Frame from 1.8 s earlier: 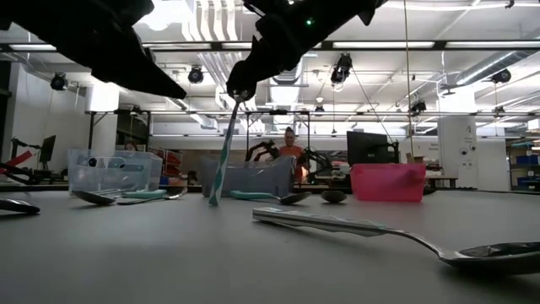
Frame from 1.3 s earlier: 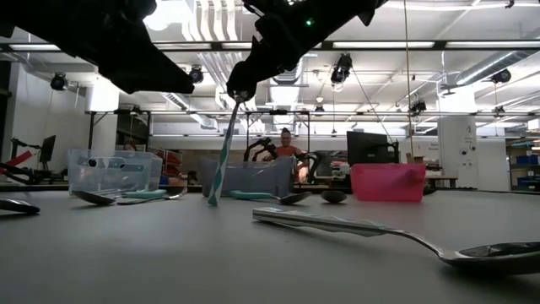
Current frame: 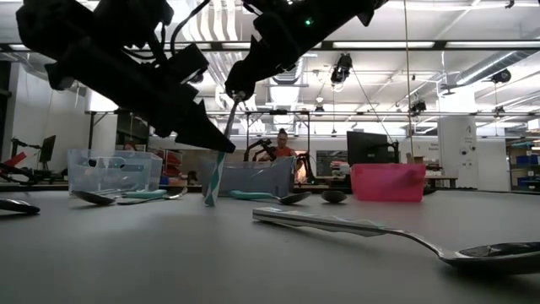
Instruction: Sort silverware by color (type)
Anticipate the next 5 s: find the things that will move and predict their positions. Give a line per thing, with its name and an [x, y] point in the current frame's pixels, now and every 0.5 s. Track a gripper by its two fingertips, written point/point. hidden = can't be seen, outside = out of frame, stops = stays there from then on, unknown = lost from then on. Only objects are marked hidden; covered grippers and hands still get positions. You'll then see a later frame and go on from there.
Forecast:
spoon with teal and white striped handle: [225, 145] [226, 132] [222, 105] [217, 86] [214, 74] [229, 67] [243, 60] [258, 64] [273, 78] stops
robot's left gripper: [228, 145]/[231, 147] [227, 137]/[228, 137] [224, 121]/[225, 121] [218, 95]/[219, 95] [217, 88]/[218, 88] [220, 82]/[222, 82] [219, 78]/[225, 77] [201, 55]/[210, 51] [208, 39]/[211, 30] [230, 42]/[235, 35] [232, 38]/[232, 38]
robot's right gripper: [227, 86]/[227, 86] [222, 79]/[224, 80] [229, 20]/[236, 27] [232, 26]/[246, 35] [209, 49]/[223, 55] [213, 53]/[213, 53] [223, 49]/[223, 49] [240, 54]/[240, 54] [255, 73]/[255, 73] [255, 73]/[255, 73] [251, 69]/[252, 71]

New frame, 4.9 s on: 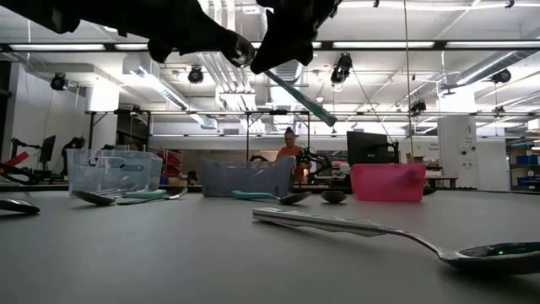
spoon with teal and white striped handle: [273, 77] [266, 83] [256, 80] [255, 75] [253, 70] [258, 75] [267, 103] [284, 133] [290, 147] [289, 146] [278, 143]
robot's left gripper: [232, 40]/[232, 39] [221, 49]/[221, 49] [210, 48]/[210, 48] [209, 45]/[209, 45] [206, 42]/[208, 41] [188, 39]/[196, 35] [179, 51]/[187, 48] [179, 54]/[187, 51] [179, 55]/[187, 52] [178, 57]/[187, 54] [183, 77]/[192, 73]
robot's right gripper: [253, 72]/[253, 72] [248, 60]/[253, 64] [252, 81]/[257, 79] [253, 80]/[255, 79] [252, 76]/[253, 76] [258, 74]/[258, 74] [259, 102]/[259, 102] [285, 141]/[285, 141] [290, 148]/[290, 148] [289, 147]/[289, 147] [281, 146]/[281, 146]

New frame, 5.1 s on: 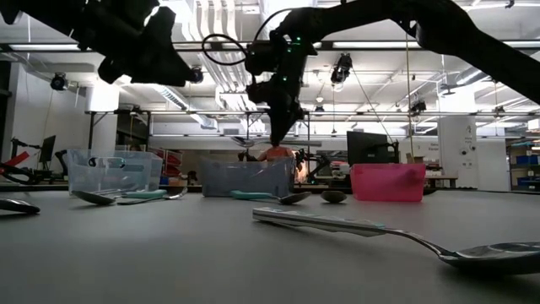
spoon with teal and white striped handle: [276, 143] [273, 142] [261, 111] [246, 89] [241, 74] [241, 73] [241, 77] [242, 76] [251, 104] [260, 133] [267, 155]
robot's left gripper: [184, 81]/[193, 77] [185, 85]/[194, 82] [187, 76]/[194, 72] [181, 68]/[189, 66] [183, 65]/[191, 62] [189, 59]/[190, 59] [193, 51]/[193, 51] [193, 50]/[193, 50] [174, 52]/[180, 49] [168, 60]/[175, 57] [171, 67]/[178, 65]
robot's right gripper: [276, 145]/[276, 146] [273, 145]/[273, 145] [261, 115]/[261, 115] [251, 93]/[251, 93] [244, 78]/[244, 77] [241, 75]/[241, 75] [234, 79]/[235, 78] [234, 80]/[234, 80] [252, 105]/[252, 105] [261, 146]/[261, 146] [261, 158]/[261, 158]

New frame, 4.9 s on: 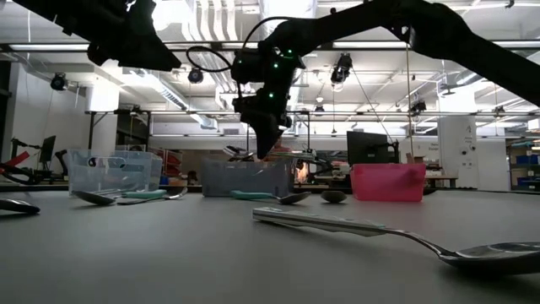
spoon with teal and white striped handle: [267, 155] [264, 155] [264, 155] [256, 171] [253, 175] stops
robot's left gripper: [170, 67]/[178, 64] [172, 65]/[180, 62] [172, 65]/[180, 62] [172, 66]/[180, 62] [175, 69]/[181, 64] [177, 73]/[181, 63] [176, 94]/[180, 83] [171, 119]/[176, 107] [164, 127]/[169, 113] [115, 153]/[120, 135] [64, 122]/[66, 88]
robot's right gripper: [261, 159]/[262, 158] [258, 159]/[258, 159] [258, 160]/[259, 160] [257, 160]/[259, 159] [248, 138]/[252, 137] [257, 122]/[258, 122] [269, 102]/[270, 103] [285, 117]/[286, 119] stops

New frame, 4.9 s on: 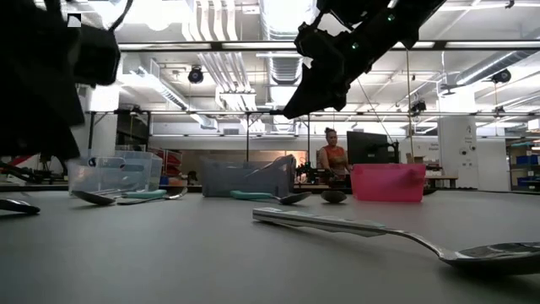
robot's left gripper: [77, 152]/[81, 126] outside outside [43, 121]/[35, 113] [95, 107]/[85, 102] [116, 102]/[106, 100] [56, 116]/[34, 111] outside outside outside outside
robot's right gripper: [283, 115]/[285, 117] [283, 116]/[285, 117] [310, 118]/[312, 121] [340, 124]/[343, 128] [332, 72]/[334, 79] [316, 40]/[319, 49] [340, 43]/[338, 51] [347, 54]/[343, 58] [347, 63]/[343, 66] [341, 60]/[337, 63] [334, 58]/[330, 60]

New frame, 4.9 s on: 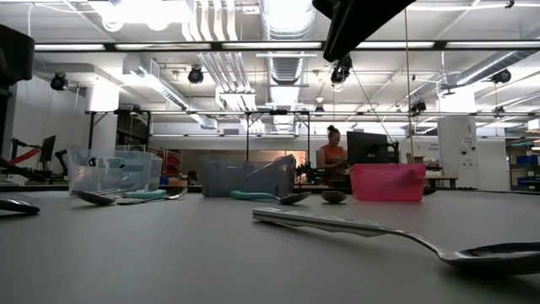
shiny metal spoon: [13, 206] [26, 180] [38, 154] hidden hidden hidden hidden hidden hidden hidden hidden
robot's right gripper: [335, 57]/[330, 59] [317, 55]/[313, 57] [314, 57]/[310, 59] [308, 74]/[304, 75] [244, 42]/[241, 44] [231, 44]/[229, 45] [228, 56]/[227, 57] [225, 53]/[225, 54] [214, 7]/[212, 11] outside outside

